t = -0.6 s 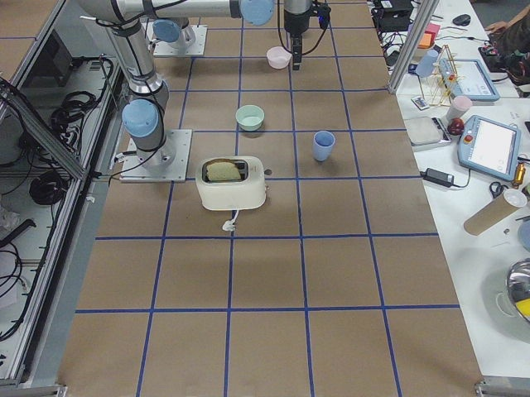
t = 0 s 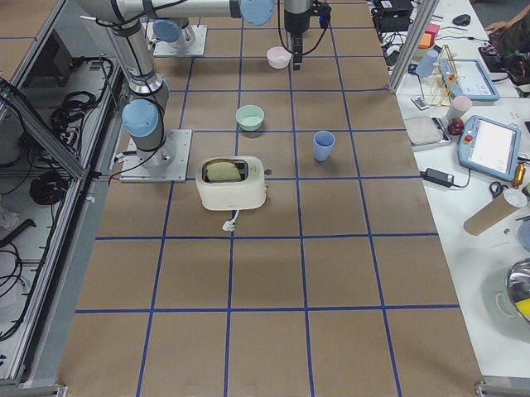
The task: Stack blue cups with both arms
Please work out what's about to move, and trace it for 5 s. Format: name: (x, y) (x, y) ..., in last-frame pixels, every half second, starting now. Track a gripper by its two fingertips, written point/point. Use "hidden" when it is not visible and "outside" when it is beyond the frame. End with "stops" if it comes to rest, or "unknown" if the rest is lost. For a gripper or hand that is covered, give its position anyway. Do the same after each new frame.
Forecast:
right gripper: (296, 70)/(296, 66) (296, 71)/(296, 67) (296, 71)/(296, 67) (295, 71)/(295, 67) (295, 72)/(295, 68) (295, 72)/(295, 68) (296, 72)/(296, 68) (312, 103)/(311, 97) (328, 134)/(325, 127) (333, 149)/(328, 139) (332, 152)/(327, 141)

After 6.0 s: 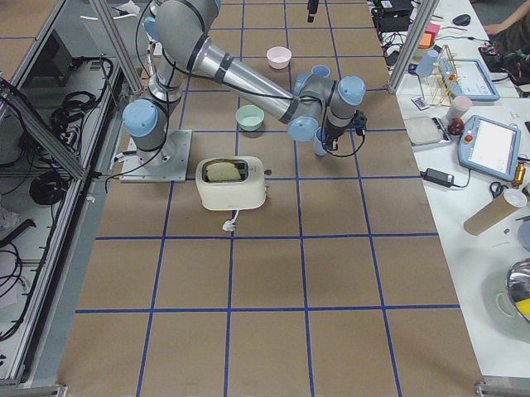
blue cup: (322, 141) (323, 107) (324, 72) (324, 60) (325, 58) (324, 61) (322, 69) stops
right gripper: (330, 151)/(325, 139) (327, 113)/(325, 103) (323, 76)/(324, 67) (322, 63)/(324, 55) (323, 60)/(325, 52) (323, 63)/(324, 55) (324, 66)/(324, 60) (324, 71)/(322, 65) (324, 78)/(320, 69) (317, 79)/(313, 71) (302, 76)/(301, 70)

